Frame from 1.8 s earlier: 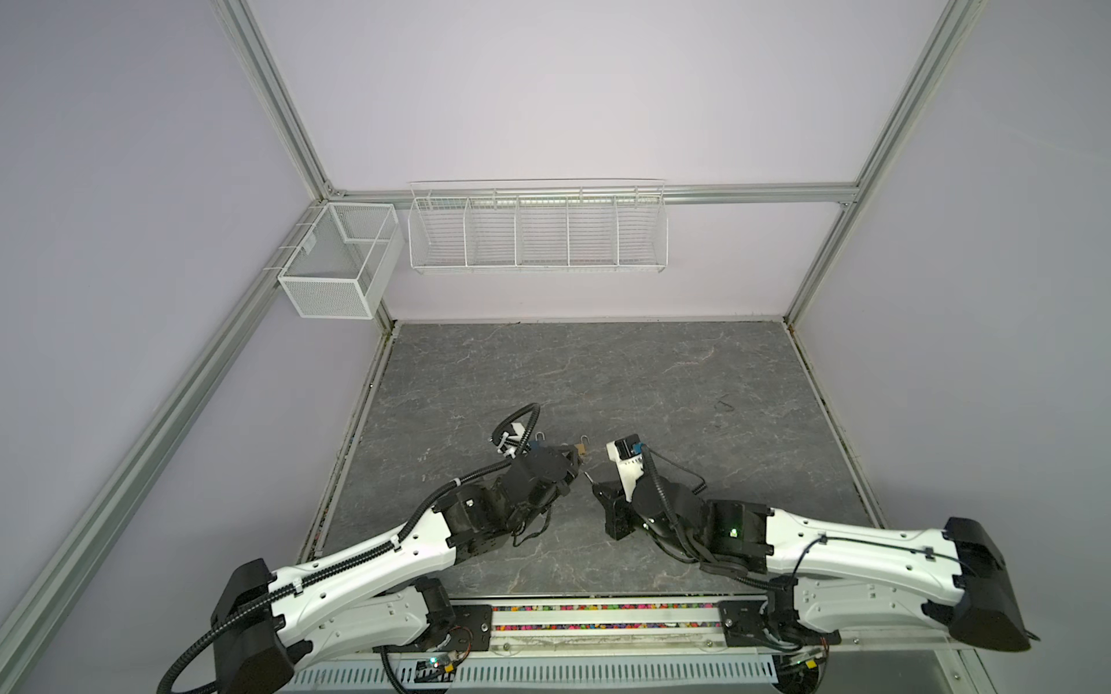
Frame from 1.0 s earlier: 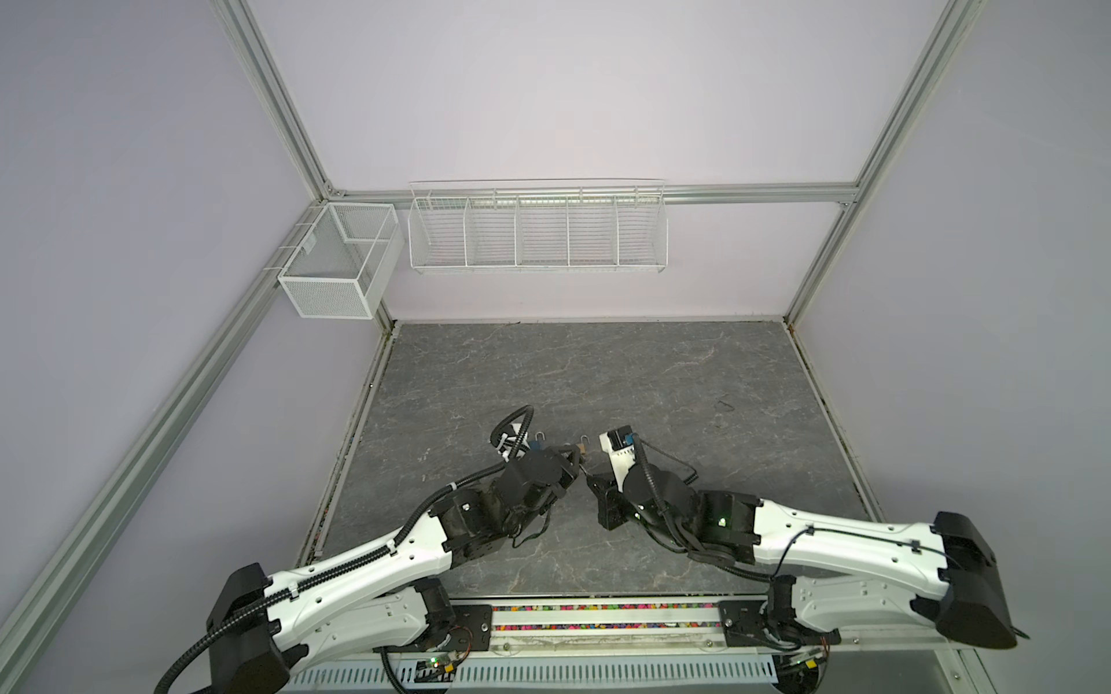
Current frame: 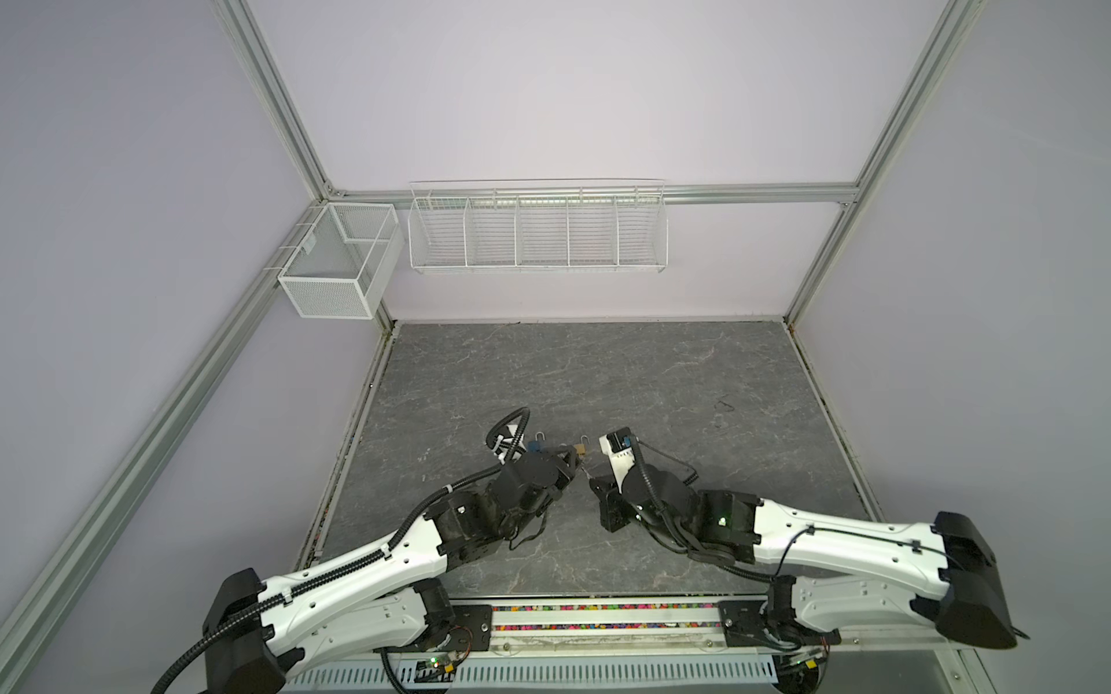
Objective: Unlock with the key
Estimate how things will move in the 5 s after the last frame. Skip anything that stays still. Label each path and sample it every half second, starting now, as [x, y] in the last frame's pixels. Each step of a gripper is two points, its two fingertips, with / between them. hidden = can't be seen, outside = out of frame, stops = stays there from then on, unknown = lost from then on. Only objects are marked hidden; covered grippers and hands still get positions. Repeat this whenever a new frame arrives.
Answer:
small silver key: [587, 474] [585, 474] [586, 474] [582, 473] [578, 470] [578, 469] [577, 467] [575, 464] [576, 462] stops
right gripper: [588, 481]/[592, 477] [587, 481]/[590, 477] [587, 479]/[591, 475] [582, 478]/[587, 475] [578, 475]/[583, 472] [578, 473]/[582, 470] [578, 471]/[581, 467] [577, 468]/[580, 463] stops

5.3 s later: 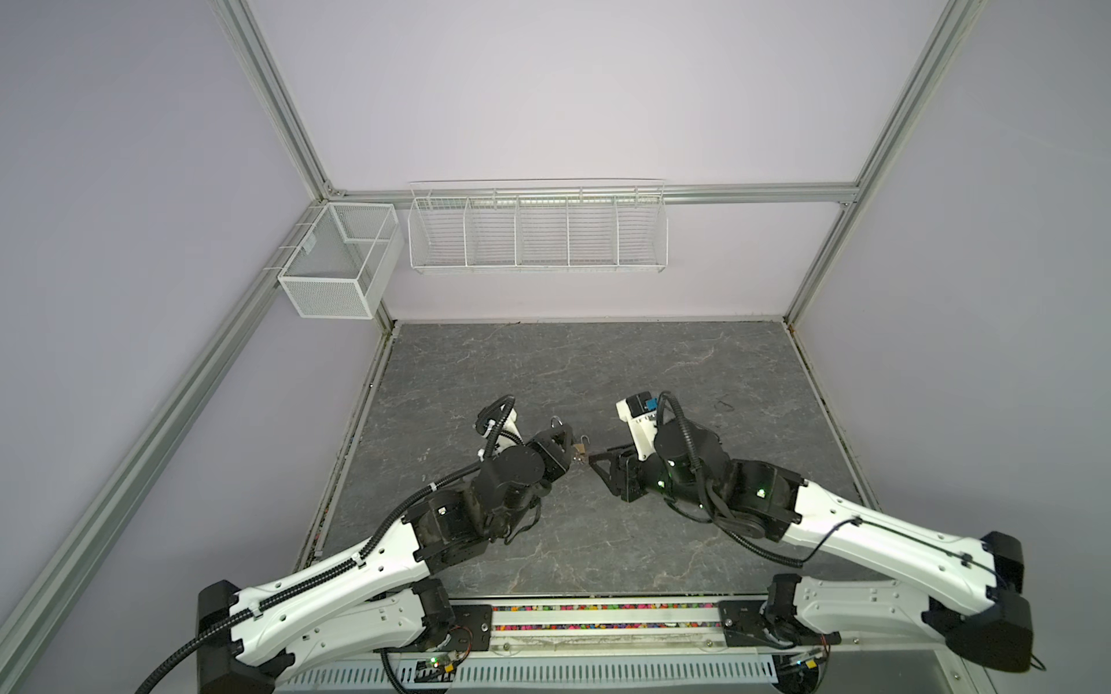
black padlock: [561, 434] [585, 437] [623, 463] [631, 471] [634, 475] [637, 476] [639, 477] [640, 475] [642, 473] [644, 468] [646, 463]
left gripper: [554, 432]/[569, 437] [577, 439]/[594, 442] [616, 463]/[630, 468] [625, 469]/[636, 477] [629, 472]/[640, 481] [632, 473]/[642, 481] [634, 473]/[644, 482] [634, 472]/[645, 480] [635, 471]/[646, 478] [637, 466]/[647, 473] [639, 462]/[649, 468]
right gripper: [588, 463]/[590, 455] [642, 468]/[644, 459] [662, 474]/[663, 463] [645, 474]/[643, 455] [639, 474]/[633, 453] [641, 474]/[632, 456] [646, 476]/[636, 458] [656, 477]/[649, 459] stops

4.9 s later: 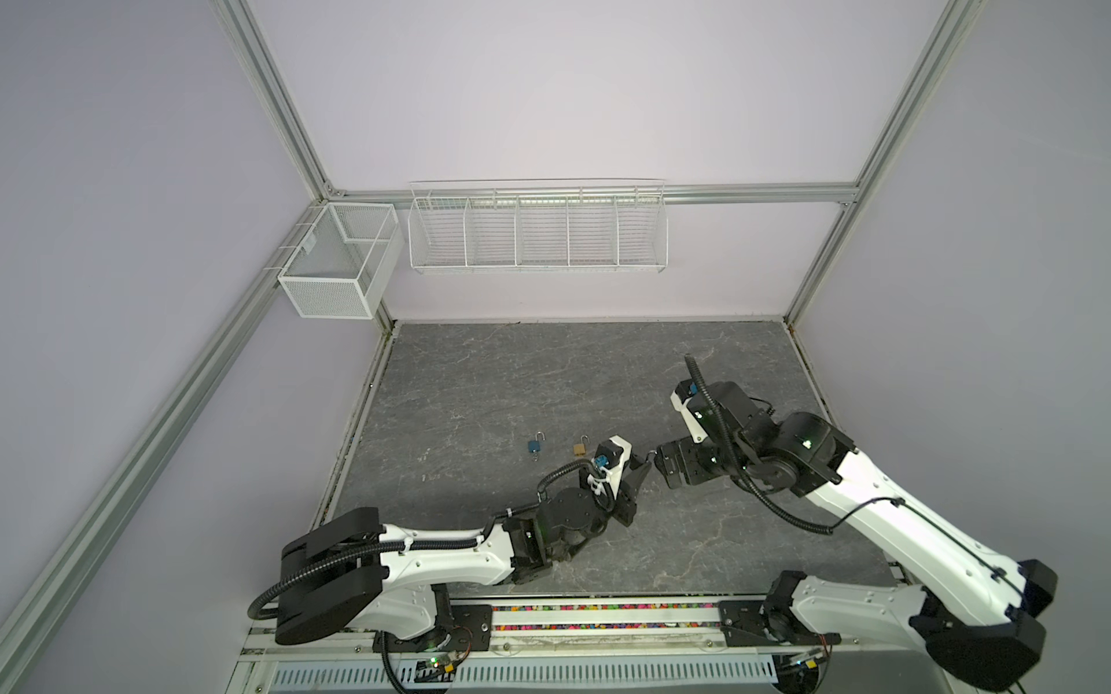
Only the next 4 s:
left gripper: [639, 462]/[649, 468] [650, 449]/[661, 454] [654, 454]/[666, 458] [649, 458]/[662, 462] [641, 458]/[656, 462] [586, 410]/[601, 416] [499, 382]/[526, 384] [403, 432]/[466, 419] [399, 422]/[458, 403]
right gripper: [661, 474]/[656, 455] [680, 465]/[678, 447] [701, 470]/[700, 457] [710, 472]/[708, 460] [716, 471]/[712, 457] [733, 462]/[737, 443] [744, 450]/[753, 427] [726, 433]/[750, 421] [724, 422]/[795, 429]

